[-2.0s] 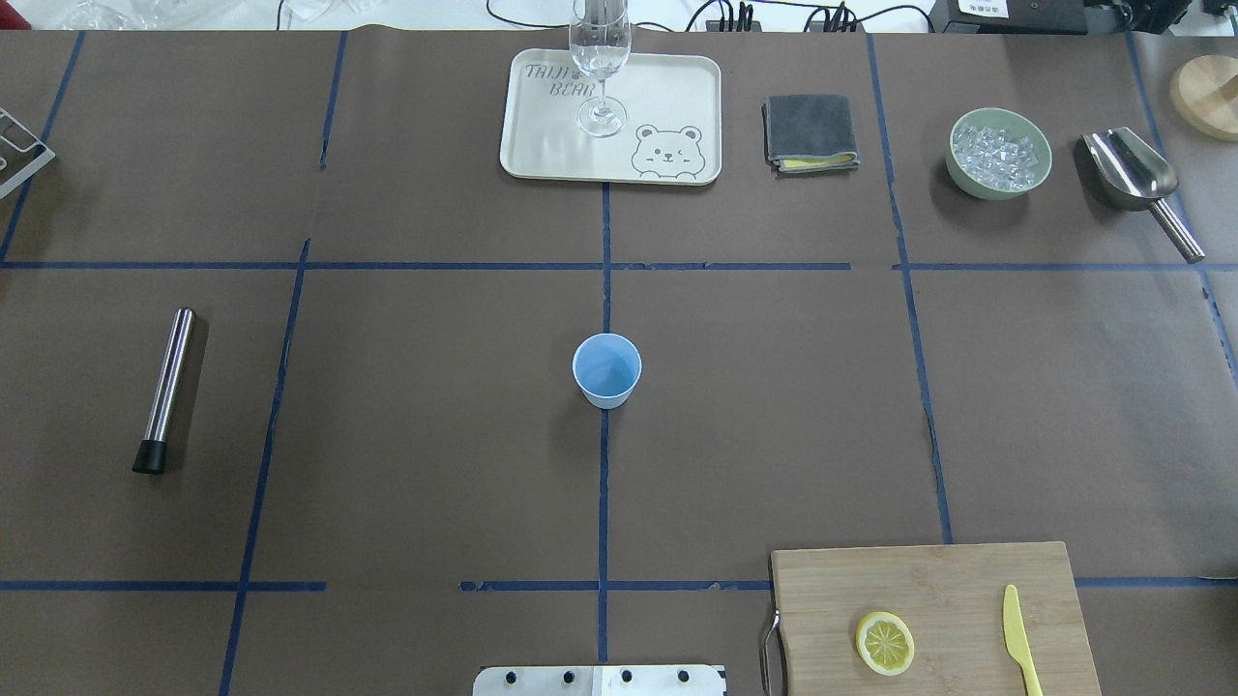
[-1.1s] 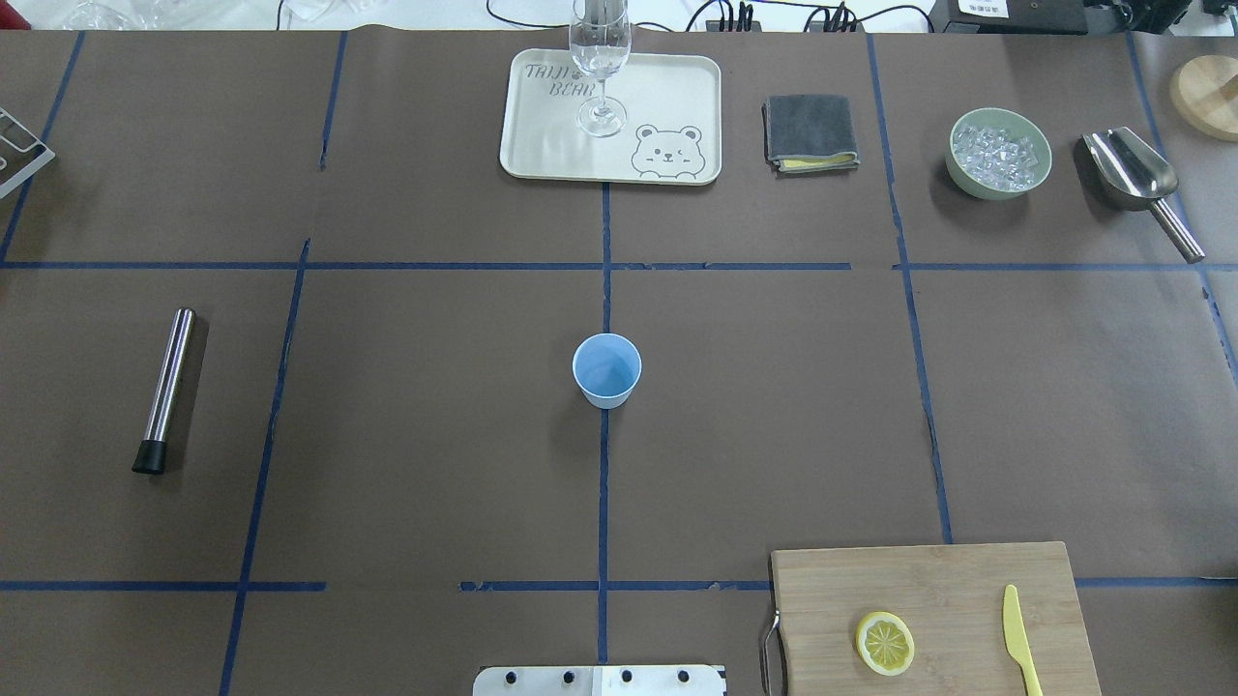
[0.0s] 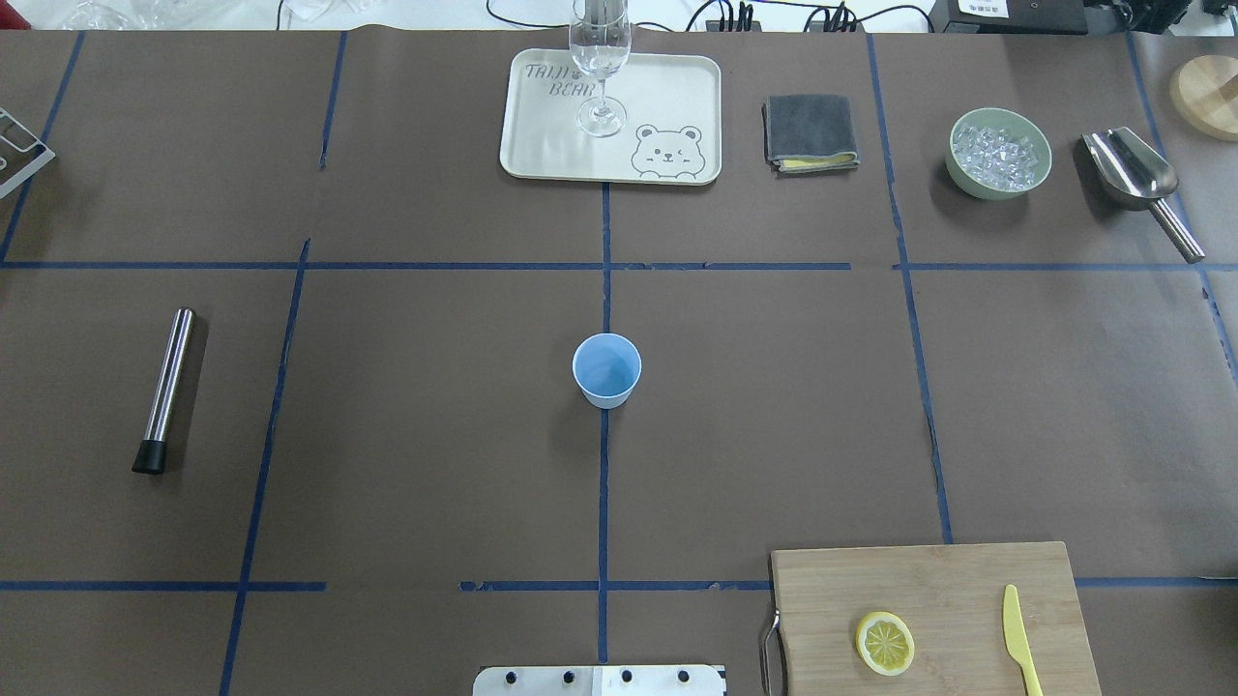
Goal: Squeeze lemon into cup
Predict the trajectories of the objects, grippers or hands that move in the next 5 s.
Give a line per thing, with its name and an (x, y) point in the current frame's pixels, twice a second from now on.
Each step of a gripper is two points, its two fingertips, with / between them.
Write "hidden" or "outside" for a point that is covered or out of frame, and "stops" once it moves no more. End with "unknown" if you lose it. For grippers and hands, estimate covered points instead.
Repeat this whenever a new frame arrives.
robot's right gripper: outside (1184, 412)/outside (1036, 491)/(1112, 492) (928, 578)/(1010, 578) (895, 626)/(976, 624) (866, 646)/(947, 647) (854, 650)/(934, 654) (852, 651)/(930, 655) (839, 640)/(916, 645) stops

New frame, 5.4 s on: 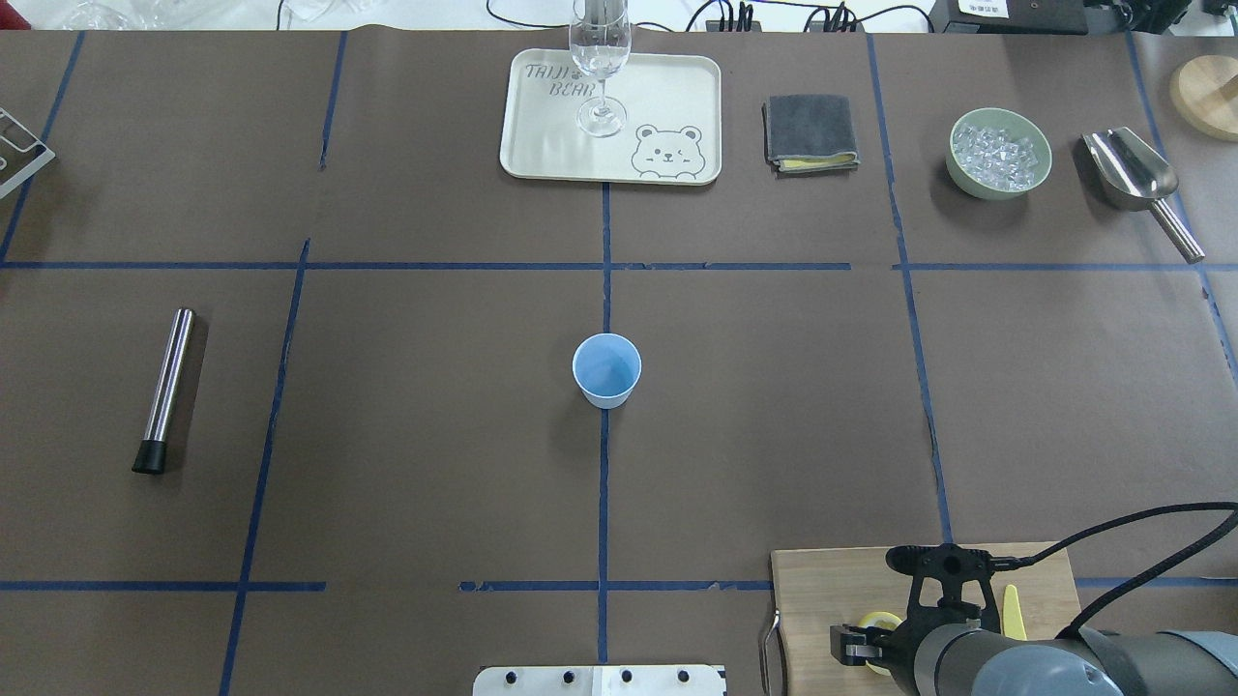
lemon slice: (886, 644) (881, 640) (880, 638) (877, 627) (849, 595) (786, 531) (697, 438) (623, 362) (605, 354) (601, 360) (605, 374)
robot's right gripper: (848, 636)/(917, 640) (852, 632)/(906, 636) (863, 631)/(902, 634) (865, 628)/(904, 631) (824, 581)/(865, 587) (728, 473)/(766, 484) (649, 377)/(686, 392) (594, 336)/(630, 351) (587, 334)/(622, 350) (584, 342)/(627, 361) (579, 342)/(640, 368)

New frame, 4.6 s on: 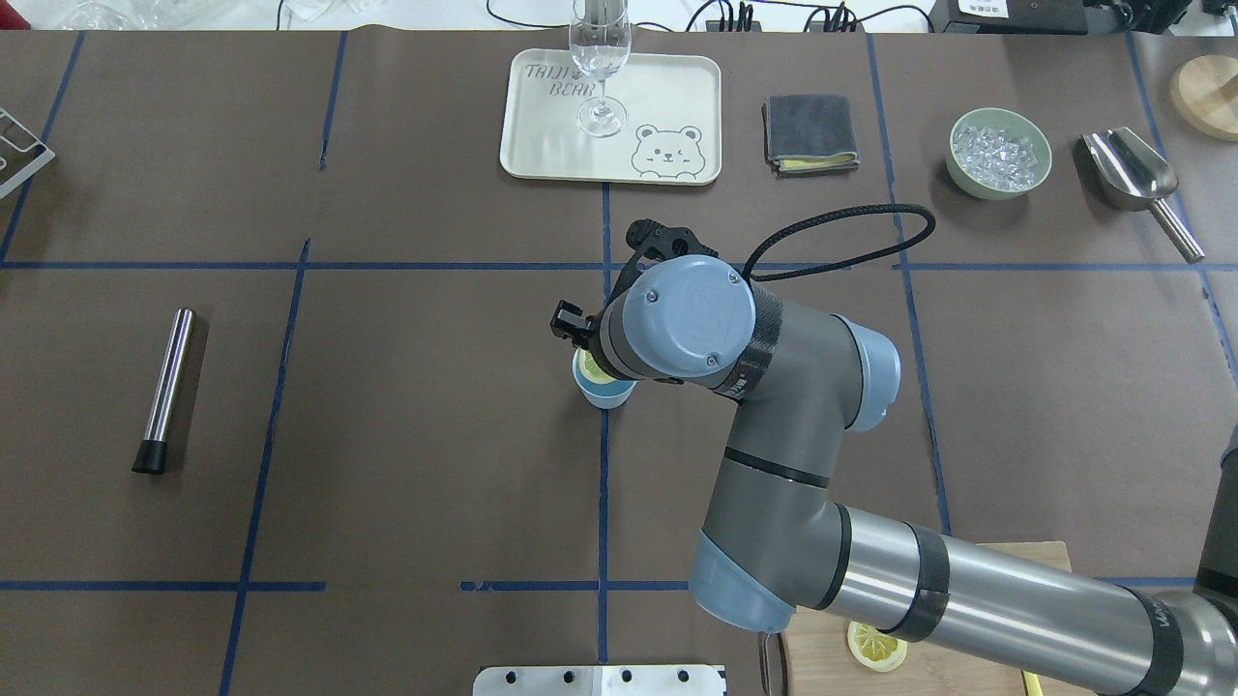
steel muddler with black tip: (166, 391) (166, 391) (166, 391) (166, 391) (166, 391) (166, 391) (166, 391) (166, 391) (171, 387) (179, 382) (198, 366)
robot's left gripper: outside outside outside (25, 281)/(90, 297) (114, 309)/(180, 318) (125, 326)/(191, 331) (130, 335)/(199, 338) (139, 344)/(207, 348) (157, 358)/(217, 363) (183, 362)/(204, 364) (212, 332)/(233, 336)
robot's right gripper: (584, 343)/(628, 362) (578, 341)/(642, 369) (608, 329)/(679, 361) (772, 339)/(848, 362) (906, 362)/(987, 373) (920, 366)/(1001, 376) stops

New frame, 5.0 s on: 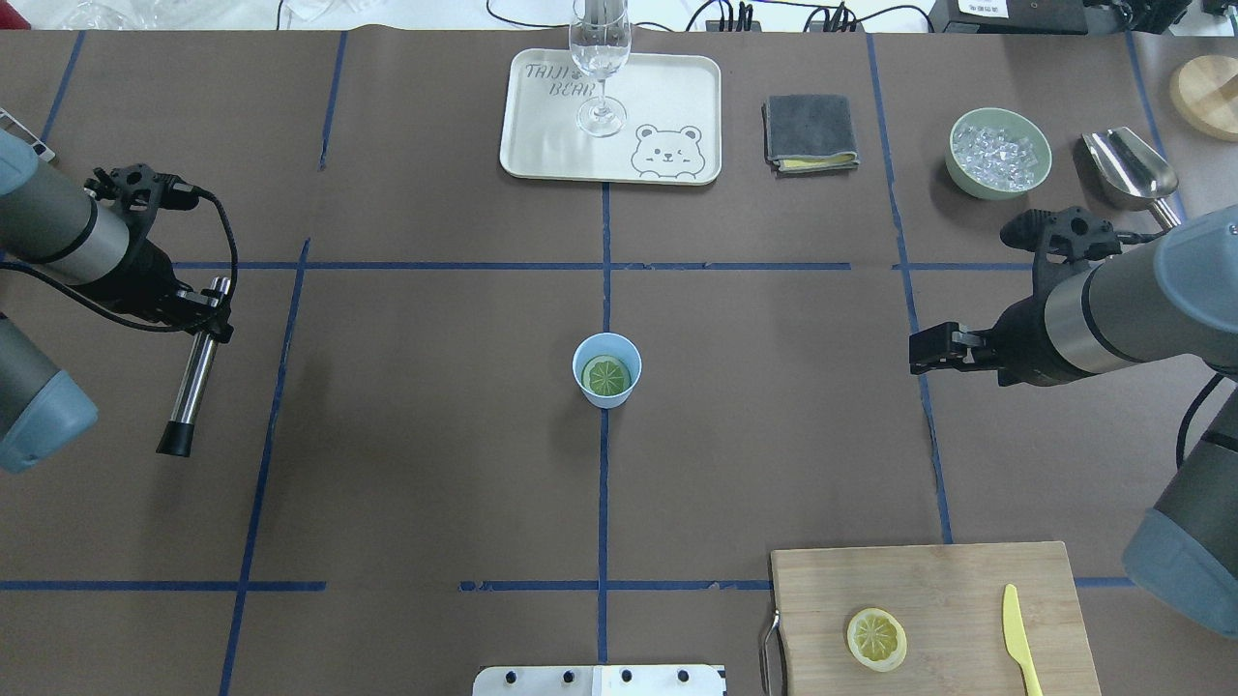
steel muddler with black tip: (197, 367) (247, 326) (442, 265) (554, 246) (607, 253) (606, 260) (607, 297) (610, 321) stops
robot's left gripper: (210, 335)/(231, 338) (270, 260)/(291, 267) (454, 221)/(476, 234) (585, 212)/(608, 226) (604, 214)/(629, 228) (601, 235)/(626, 247) (603, 264)/(627, 275) (605, 296)/(628, 307) (602, 306)/(625, 317) (600, 307)/(623, 319) (612, 293)/(636, 305)
robot's right gripper: (916, 367)/(998, 377) (922, 367)/(1004, 378) (930, 369)/(1012, 381) (954, 367)/(1037, 381) (970, 372)/(1054, 386) stops

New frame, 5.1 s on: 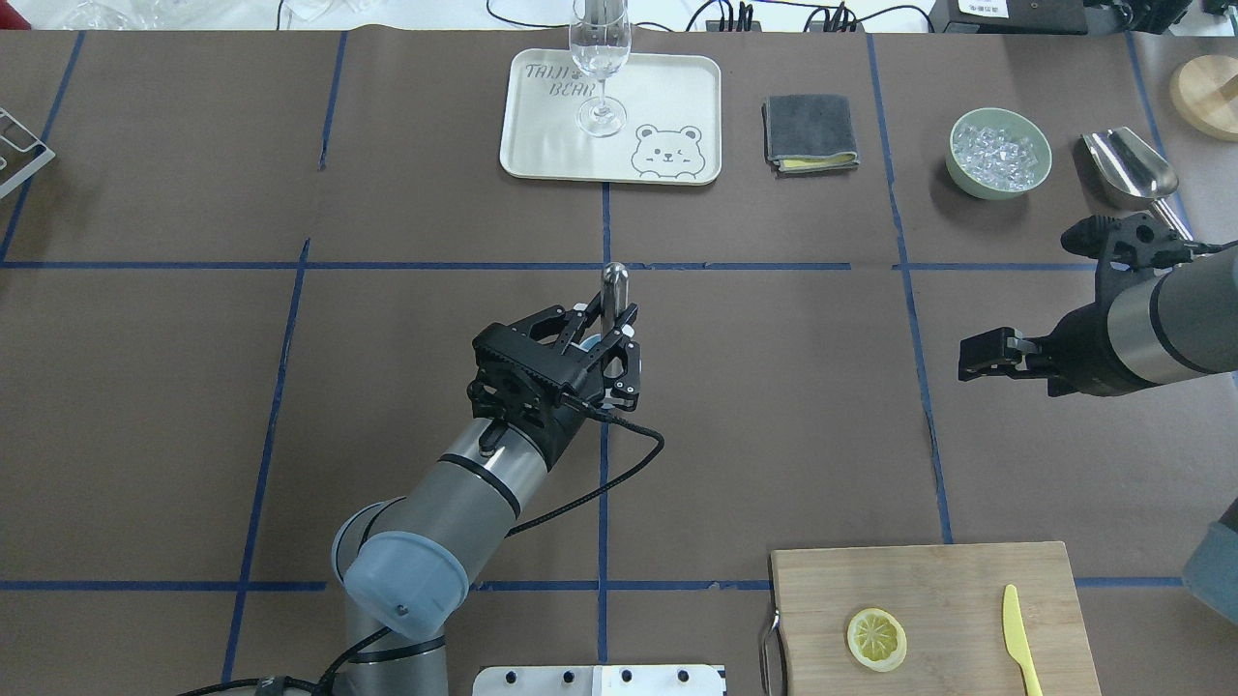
steel muddler with black tip: (613, 327) (621, 312) (586, 306) (445, 326) (299, 369) (153, 412) (128, 428) (136, 418) stops
robot's left gripper: (619, 283)/(644, 295) (643, 251)/(670, 267) (602, 263)/(624, 279) (446, 285)/(467, 296) (270, 317)/(293, 321) (151, 377)/(173, 381) (139, 396)/(161, 399) (145, 386)/(167, 387) (144, 382)/(167, 384) (118, 368)/(181, 373) (16, 267)/(88, 283)
robot's right gripper: (965, 374)/(1049, 388) (975, 381)/(1059, 395) (978, 383)/(1063, 398) (983, 386)/(1068, 401) (987, 389)/(1073, 404) (988, 389)/(1074, 404) (987, 389)/(1073, 404) (986, 388)/(1072, 403) (985, 388)/(1070, 403) (987, 389)/(1073, 405) (1118, 337)/(1201, 357)

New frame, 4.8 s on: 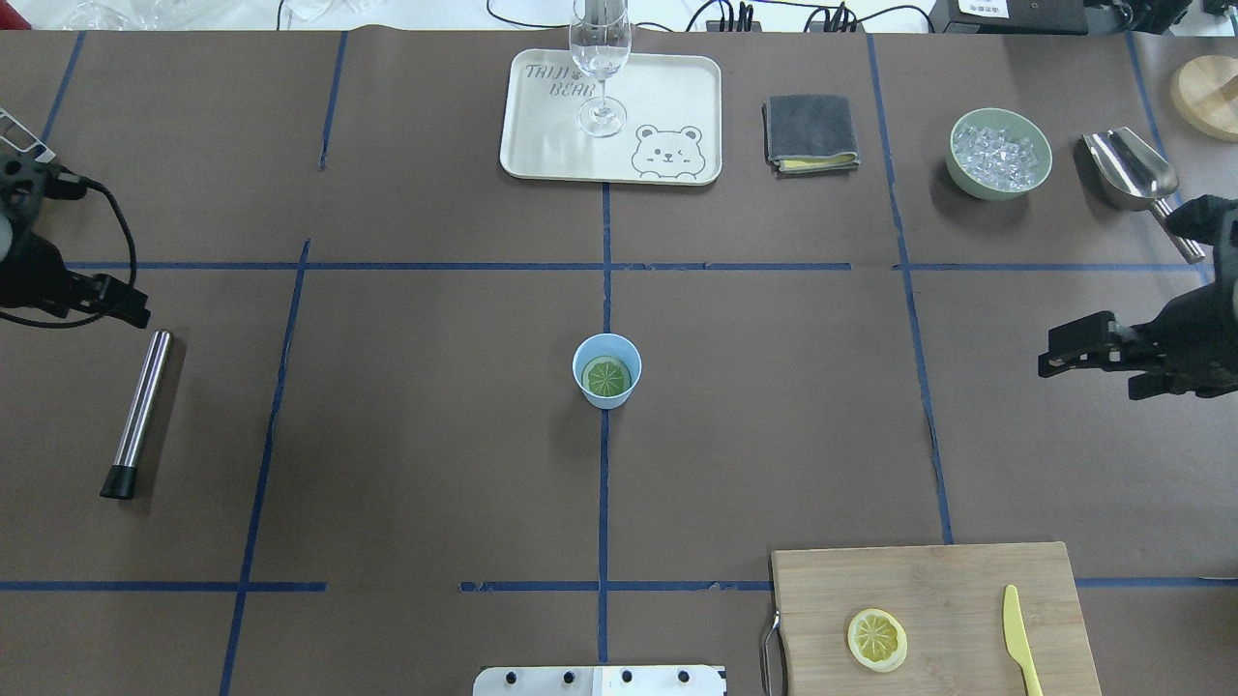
robot's left gripper: (61, 302)/(134, 313) outside outside outside outside outside outside outside outside outside outside
robot's right gripper: (1056, 363)/(1142, 384) outside outside outside outside outside outside outside outside outside outside

